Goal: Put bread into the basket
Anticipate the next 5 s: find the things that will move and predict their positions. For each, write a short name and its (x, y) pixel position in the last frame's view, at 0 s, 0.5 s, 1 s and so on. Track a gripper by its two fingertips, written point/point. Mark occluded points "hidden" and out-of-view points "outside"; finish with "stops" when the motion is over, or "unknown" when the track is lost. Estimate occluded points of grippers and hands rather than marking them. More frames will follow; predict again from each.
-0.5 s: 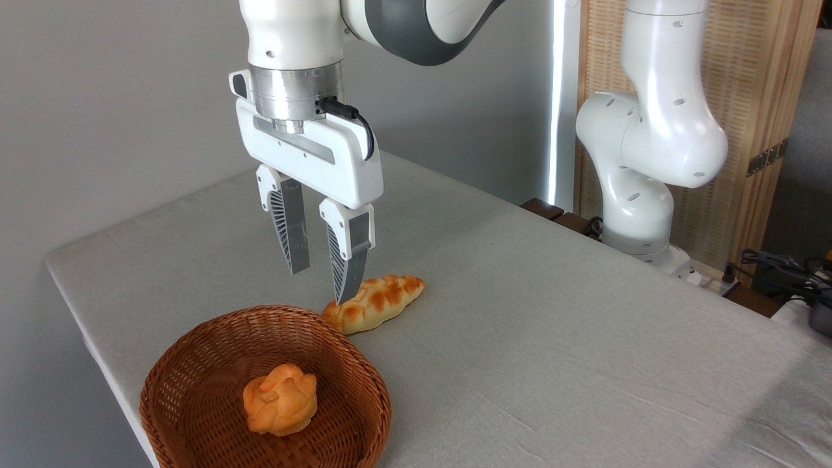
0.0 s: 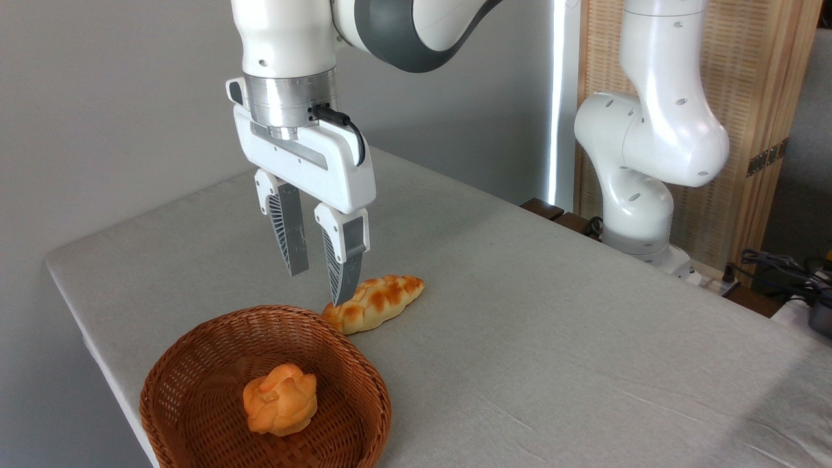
long braided bread: (373, 303) (373, 303) (373, 303) (373, 303) (373, 303) (372, 304) (360, 289) (333, 255) (279, 266) (237, 335) (232, 375)
robot gripper: (299, 273)/(343, 303) (326, 276)/(364, 305) (353, 279)/(386, 308) (363, 286)/(392, 311) (361, 291)/(389, 318) (357, 296)/(384, 322) (350, 286)/(370, 307) (328, 252)/(346, 272) (277, 262)/(298, 283) (225, 309)/(267, 342) (214, 323)/(262, 361)

